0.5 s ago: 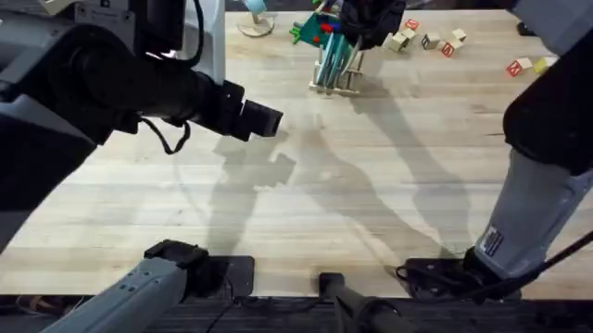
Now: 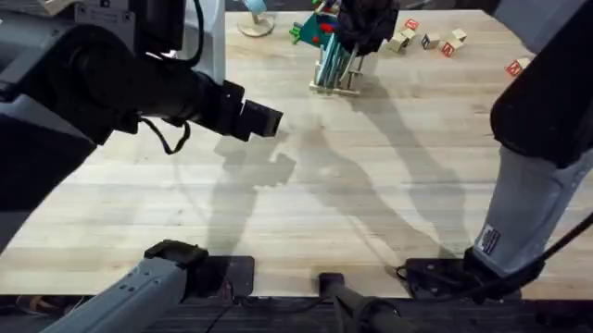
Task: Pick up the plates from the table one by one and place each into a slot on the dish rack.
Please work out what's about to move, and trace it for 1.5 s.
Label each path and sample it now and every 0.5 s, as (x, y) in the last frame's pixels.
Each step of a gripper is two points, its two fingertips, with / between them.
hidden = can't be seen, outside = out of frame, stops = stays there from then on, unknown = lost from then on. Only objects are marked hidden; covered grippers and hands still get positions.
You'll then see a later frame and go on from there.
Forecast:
robot's right gripper: (356, 49)/(356, 49) (354, 49)/(358, 50) (352, 48)/(363, 51) (351, 28)/(399, 35)

